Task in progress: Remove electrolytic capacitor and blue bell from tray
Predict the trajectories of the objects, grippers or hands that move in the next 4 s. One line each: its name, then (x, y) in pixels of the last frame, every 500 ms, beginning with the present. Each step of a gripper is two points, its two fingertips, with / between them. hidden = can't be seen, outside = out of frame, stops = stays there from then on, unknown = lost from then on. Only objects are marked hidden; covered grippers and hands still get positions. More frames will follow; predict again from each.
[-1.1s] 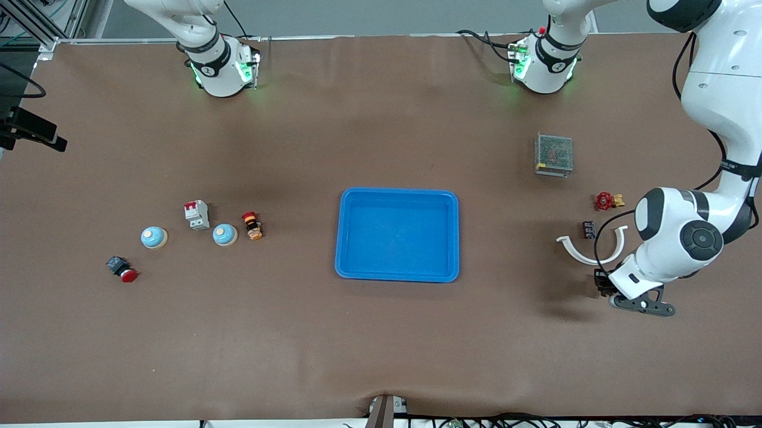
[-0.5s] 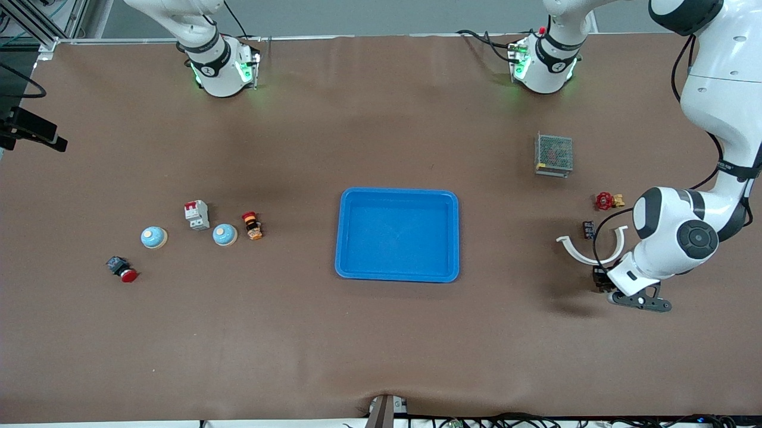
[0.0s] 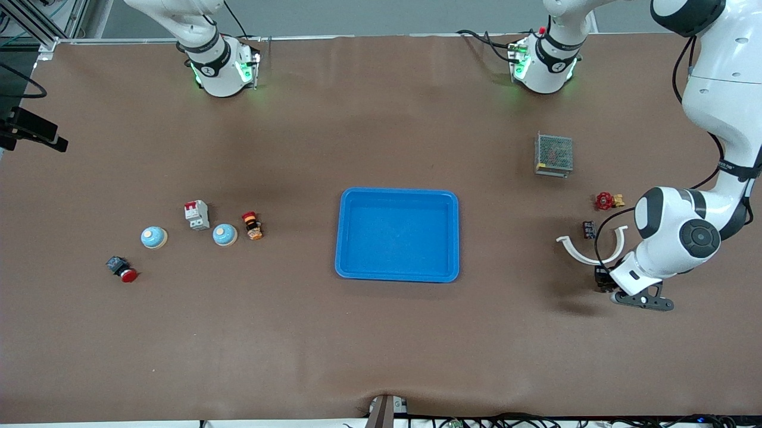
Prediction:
robot's left gripper: (601, 284)/(613, 286) (596, 284)/(615, 287) (593, 285)/(627, 289) (599, 286)/(634, 288) (594, 281)/(631, 279) (617, 243)/(661, 240) (641, 186)/(690, 188) (654, 152)/(707, 154) (648, 143)/(702, 148)

